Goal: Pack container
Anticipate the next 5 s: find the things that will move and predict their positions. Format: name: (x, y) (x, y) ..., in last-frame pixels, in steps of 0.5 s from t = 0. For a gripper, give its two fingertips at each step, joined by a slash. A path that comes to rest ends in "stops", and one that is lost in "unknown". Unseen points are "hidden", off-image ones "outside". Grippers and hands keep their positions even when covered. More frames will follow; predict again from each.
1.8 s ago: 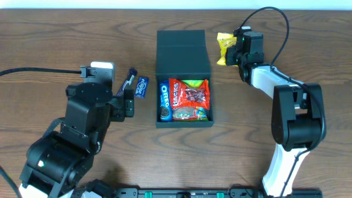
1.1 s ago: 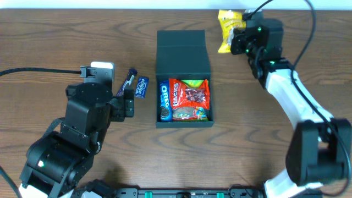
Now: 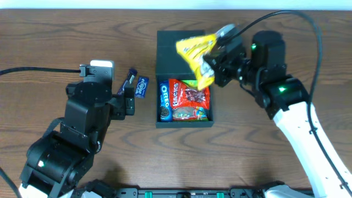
yellow snack bag: (200, 60) (189, 84) (187, 91) (186, 99) (185, 107) (189, 106) (193, 106) stops
left gripper: (70, 86)/(130, 87) (70, 84)/(130, 85) (71, 85)/(130, 86) (71, 86)/(129, 87) (71, 87)/(129, 89) (71, 87)/(129, 89) (71, 87)/(129, 89) (71, 87)/(129, 89) (71, 87)/(129, 89) (71, 86)/(130, 88) (79, 82)/(134, 86)
right gripper: (205, 60)/(203, 65) (194, 80)/(192, 84) (192, 87)/(190, 92) (190, 95)/(188, 99) (188, 103)/(186, 107) (193, 102)/(191, 106) (197, 102)/(196, 106) (195, 102)/(194, 106) (194, 101)/(193, 106) (191, 89)/(187, 102) (196, 71)/(187, 88)

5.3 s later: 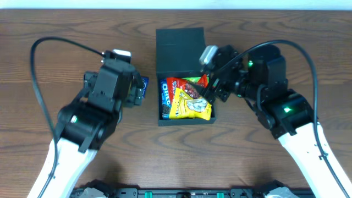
left gripper: (89, 76)/(139, 84) (94, 71)/(130, 73) (109, 75)/(137, 77) (110, 77)/(135, 79) (110, 78)/(133, 80) (111, 78)/(133, 80) (114, 79)/(131, 81) (117, 81)/(130, 83) (118, 82)/(129, 84) (118, 83)/(128, 85) (116, 85)/(127, 87)
right gripper: (206, 62)/(192, 84) (223, 54)/(207, 77) (226, 52)/(209, 73) (226, 52)/(209, 73) (225, 51)/(208, 72) (224, 50)/(208, 71) (225, 49)/(208, 69) (225, 47)/(208, 68) (225, 47)/(208, 67) (225, 46)/(208, 67) (226, 41)/(210, 62)

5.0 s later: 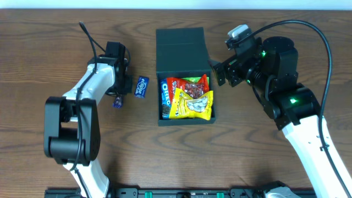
dark blue candy bar: (120, 89) (130, 81) (152, 88) (164, 96) (165, 100) stops
left gripper: (116, 85)/(127, 87) (126, 78)/(136, 80) (148, 85)/(158, 87) (159, 92)/(171, 93) (156, 90)/(169, 92) (144, 81)/(157, 83) (131, 74)/(144, 75) (134, 83)/(147, 85) (134, 85)/(150, 88) (134, 88)/(151, 91) (135, 88)/(149, 91)
right gripper: (226, 41)/(210, 62) (235, 51)/(215, 71) (253, 82)/(228, 98) (258, 93)/(231, 108) (258, 93)/(230, 107) (253, 84)/(227, 100) (242, 68)/(220, 86) (241, 63)/(218, 82) (241, 63)/(218, 82) stops

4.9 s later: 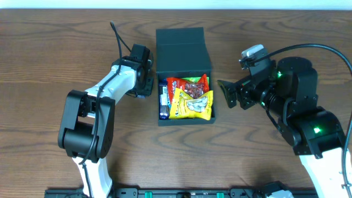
blue Eclipse gum pack: (142, 87) (141, 90) hidden hidden (172, 91) stops
left gripper: (135, 88)/(150, 91) (135, 90)/(148, 92) (144, 84)/(157, 86) (155, 84)/(168, 86) (165, 88)/(178, 89) (158, 81)/(173, 83) (143, 68)/(157, 69) (135, 57)/(146, 59) (140, 54)/(147, 55) (144, 52)/(148, 53) (148, 52)/(150, 53)
right gripper: (241, 62)/(217, 80) (241, 58)/(218, 76) (241, 58)/(218, 76) (241, 58)/(218, 76) (241, 58)/(218, 76) (241, 61)/(218, 79) (233, 65)/(222, 74) (227, 68)/(226, 71) (226, 67)/(226, 70) (220, 64)/(220, 66) (215, 62)/(215, 64)

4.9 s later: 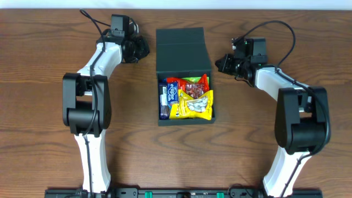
dark green box with hinged lid: (184, 77) (184, 77) (184, 77) (184, 76) (184, 69) (184, 68) (185, 80) (186, 97) stops
left gripper: (147, 51)/(149, 52) (151, 54)/(153, 55) (154, 56)/(156, 57) (154, 54)/(156, 55) (153, 46)/(155, 47) (151, 39)/(153, 40) (151, 45)/(152, 47) (152, 58)/(153, 59) (150, 62)/(151, 64) (147, 69)/(148, 71) (140, 82)/(140, 85)
right gripper: (216, 62)/(216, 64) (213, 61)/(213, 63) (211, 60)/(211, 62) (211, 57)/(211, 59) (212, 54)/(212, 56) (213, 51)/(213, 53) (211, 54)/(211, 56) (205, 62)/(205, 64) (212, 71)/(212, 73) (216, 92)/(216, 94) (214, 109)/(215, 111)

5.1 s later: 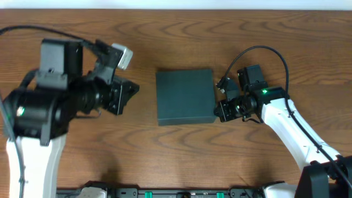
left gripper: (139, 86)/(139, 89) (127, 123)/(126, 127) (115, 152)/(117, 155) (120, 151)/(126, 156) (113, 144)/(139, 156) (112, 144)/(139, 156) (108, 145)/(137, 157) (73, 147)/(123, 153) (82, 142)/(125, 143) (91, 137)/(130, 137) (97, 135)/(133, 135)
right gripper: (214, 111)/(215, 113) (216, 111)/(217, 113) (233, 127)/(233, 130) (242, 145)/(237, 149) (252, 142)/(226, 152) stops

